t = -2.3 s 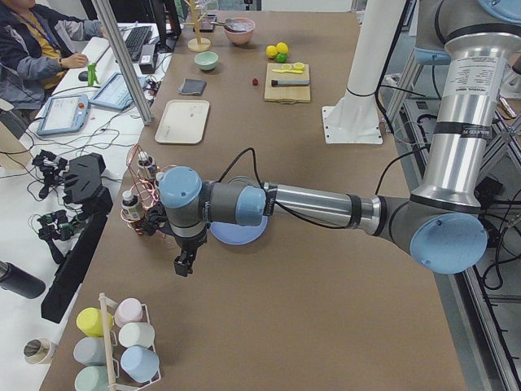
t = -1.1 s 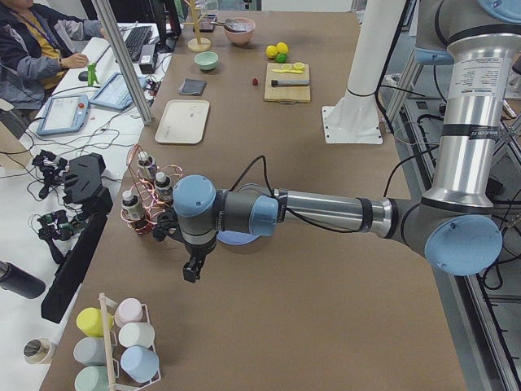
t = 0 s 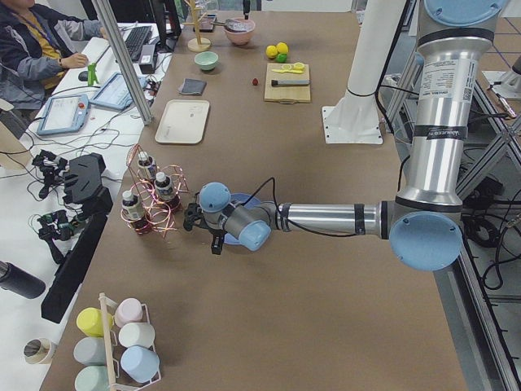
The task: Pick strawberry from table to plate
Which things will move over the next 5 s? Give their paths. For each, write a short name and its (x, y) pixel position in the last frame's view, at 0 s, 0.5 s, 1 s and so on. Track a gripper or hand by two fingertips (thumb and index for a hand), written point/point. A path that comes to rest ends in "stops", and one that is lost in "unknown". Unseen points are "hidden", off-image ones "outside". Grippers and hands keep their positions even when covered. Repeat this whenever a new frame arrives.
blue plate: (239, 221) (239, 221) (237, 216) (235, 204) (232, 191) (230, 164) (236, 138) (249, 125) (256, 121) stops
green-handled reacher stick: (107, 50) (107, 50) (107, 50) (107, 50) (107, 50) (107, 50) (103, 46) (95, 38) (81, 40) (61, 49) (63, 55)
left gripper: (215, 254)/(219, 252) (217, 254)/(221, 251) (219, 250)/(222, 247) (220, 238)/(223, 235) (220, 226)/(224, 224) (224, 194)/(227, 192) (235, 162)/(238, 160) (254, 145)/(256, 143) (262, 139)/(264, 136) (262, 141)/(265, 138) (259, 143)/(262, 141)
right gripper: (245, 19)/(247, 19) (245, 19)/(247, 19) (244, 20)/(247, 20) (242, 23)/(245, 23) (239, 26)/(243, 26) (240, 37)/(243, 37) (244, 55)/(247, 55) (251, 75)/(254, 75) (254, 83)/(257, 83) stops
hand on the left: (85, 57)/(88, 62) (85, 57)/(88, 62) (85, 57)/(88, 62) (85, 57)/(88, 62) (85, 57)/(88, 62) (85, 57)/(88, 62) (81, 56)/(85, 61) (75, 54)/(80, 58) (57, 63)/(62, 68) (30, 82)/(35, 87) (34, 90)/(37, 95)
hand on the right: (103, 34)/(107, 37) (103, 34)/(107, 37) (103, 34)/(107, 37) (103, 34)/(107, 37) (103, 34)/(107, 37) (103, 34)/(107, 37) (102, 32)/(106, 36) (99, 29)/(104, 32) (88, 30)/(93, 34) (70, 36)/(75, 39) (73, 41)/(78, 45)

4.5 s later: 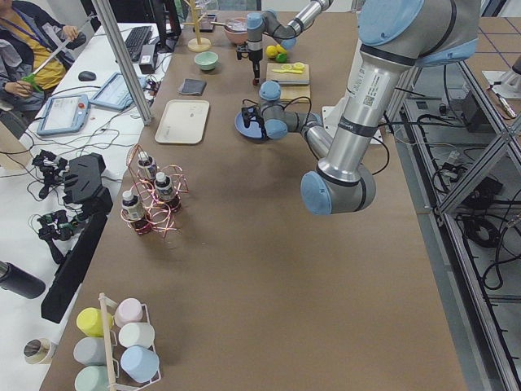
red strawberry: (255, 81) (254, 83) (254, 85) (257, 94) (261, 110) (266, 125) hidden hidden hidden (268, 127) (268, 127)
green-handled reacher stick: (59, 50) (64, 56) (68, 62) stops
left gripper: (262, 141)/(265, 138) (259, 144)/(262, 141) (256, 146)/(259, 144) (250, 152)/(254, 150) (242, 159)/(246, 158) (234, 167)/(238, 166) (223, 177)/(228, 176) (213, 191)/(219, 189) (209, 230)/(215, 227) (207, 252)/(214, 249) (208, 256)/(215, 253)
right gripper: (254, 84)/(257, 84) (254, 85)/(257, 85) (253, 87)/(257, 87) (256, 95)/(259, 95) (260, 110)/(263, 110) (264, 122)/(267, 122) (248, 74)/(251, 74) (234, 31)/(236, 31) outside outside outside
hand on the left: (28, 83)/(33, 89) (34, 91)/(37, 96) (40, 98)/(42, 103) (43, 103)/(44, 108) (43, 104)/(43, 109) (42, 106)/(42, 111) (42, 108)/(41, 113) stops
hand on the right: (68, 37)/(73, 40) (74, 42)/(78, 45) (79, 47)/(82, 50) (81, 49)/(84, 53) (80, 48)/(83, 52) (79, 47)/(82, 51) (79, 46)/(83, 49) (79, 45)/(84, 47) (80, 46)/(84, 49) stops

